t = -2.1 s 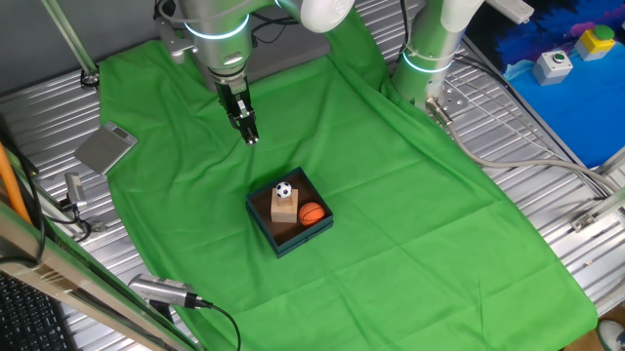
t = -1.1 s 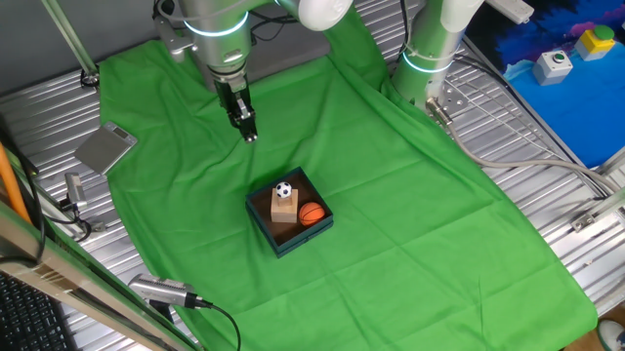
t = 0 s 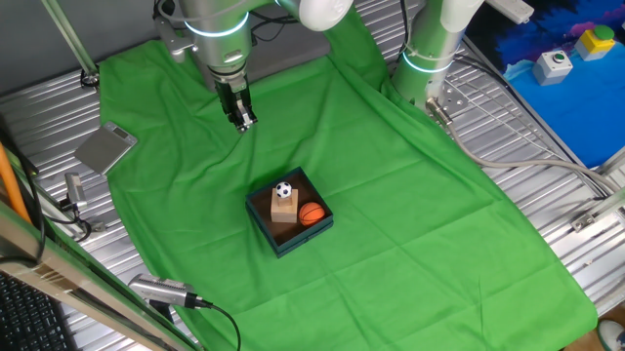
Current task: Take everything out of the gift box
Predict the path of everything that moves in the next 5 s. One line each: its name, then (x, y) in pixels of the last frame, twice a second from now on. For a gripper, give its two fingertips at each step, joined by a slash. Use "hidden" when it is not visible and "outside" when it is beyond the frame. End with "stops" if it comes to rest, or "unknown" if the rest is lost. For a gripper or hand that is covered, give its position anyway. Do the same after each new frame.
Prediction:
gripper: (241, 130)/(241, 129) (241, 129)/(241, 129) (241, 129)/(241, 129) (241, 130)/(241, 130) (222, 139)/(222, 139) (220, 154)/(220, 154) (226, 162)/(226, 162) (226, 162)/(226, 162) (226, 162)/(226, 162) (230, 162)/(230, 162) (257, 166)/(257, 166)

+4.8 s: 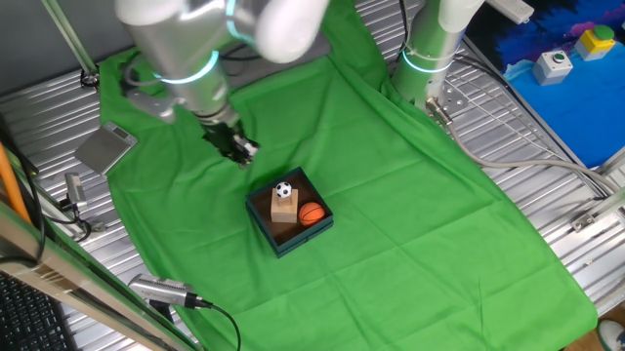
small soccer ball: (283, 190) (283, 190) (283, 190) (283, 190) (283, 190) (283, 190) (284, 191) (282, 188) (266, 173) (242, 158) (228, 147)
gripper: (251, 165)/(251, 165) (272, 174)/(267, 171) (286, 186)/(267, 174) (290, 190)/(270, 177) (294, 191)/(274, 178) (294, 196)/(275, 182) (291, 195)/(279, 185) (290, 191)/(279, 183) (270, 170)/(258, 164) (243, 152)/(231, 147) (237, 147)/(225, 143)

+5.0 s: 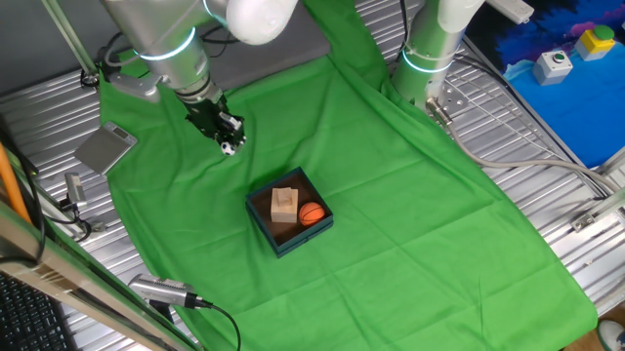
small soccer ball: (228, 147) (229, 147) (229, 146) (214, 134) (203, 123) (197, 119) (195, 120) (192, 121) stops
gripper: (237, 148)/(225, 144) (236, 148)/(225, 143) (237, 147)/(226, 142) (223, 136)/(212, 132) (206, 121)/(194, 119) (206, 119)/(195, 116) (204, 121)/(194, 116) (200, 123)/(190, 117) (196, 122)/(186, 118) stops

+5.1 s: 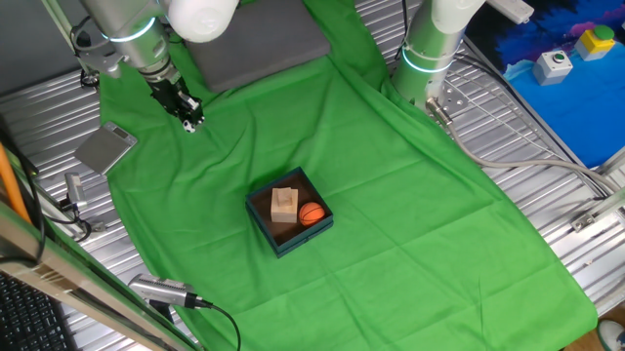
small soccer ball: (189, 125) (188, 128) (187, 132) (187, 135) (188, 137) (188, 138) (189, 139) (191, 140) (191, 140) hidden hidden
gripper: (197, 127)/(187, 122) (197, 127)/(187, 122) (195, 135)/(185, 130) (196, 138)/(187, 133) (196, 139)/(186, 135) (196, 141)/(186, 136) (196, 140)/(186, 136) (200, 137)/(179, 129) (206, 141)/(180, 129) (210, 154)/(192, 143) (204, 152)/(200, 149)

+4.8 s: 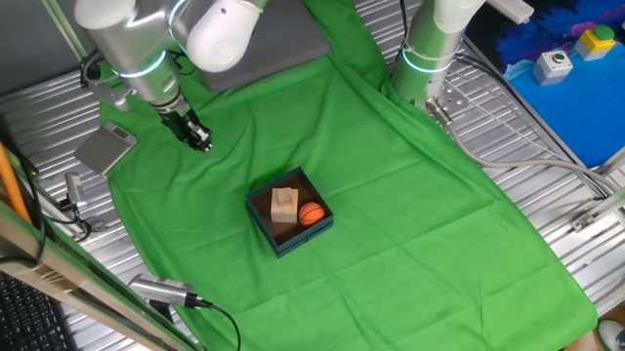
gripper: (207, 153)/(197, 147) (202, 150)/(202, 150) (202, 150)/(202, 150) (210, 156)/(210, 156) (239, 172)/(239, 172) (241, 175)/(241, 175) (242, 175)/(242, 175) (258, 177)/(258, 177) (283, 186)/(283, 186) (292, 192)/(280, 189) (303, 195)/(263, 189)

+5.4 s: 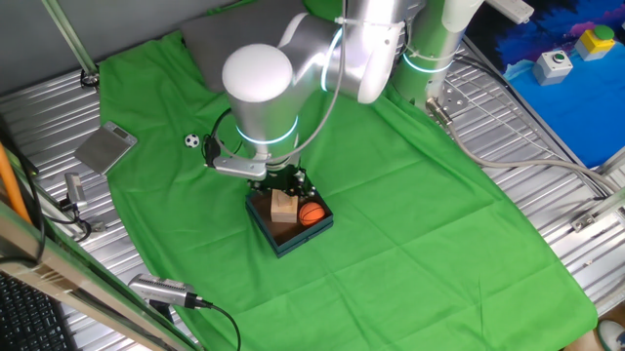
small wooden block: (284, 196) (283, 196) (281, 194) (273, 186) (253, 171) (243, 161) (240, 157) (238, 155) (229, 142) (221, 130) (219, 128)
gripper: (301, 198)/(264, 192) (297, 199)/(268, 193) (289, 198)/(276, 195) (282, 189)/(269, 186) (257, 171)/(245, 169) (247, 158)/(234, 158) (247, 158)/(235, 157) (246, 159)/(235, 156) (234, 140)/(222, 138) (226, 130)/(214, 129) (225, 129)/(214, 128)

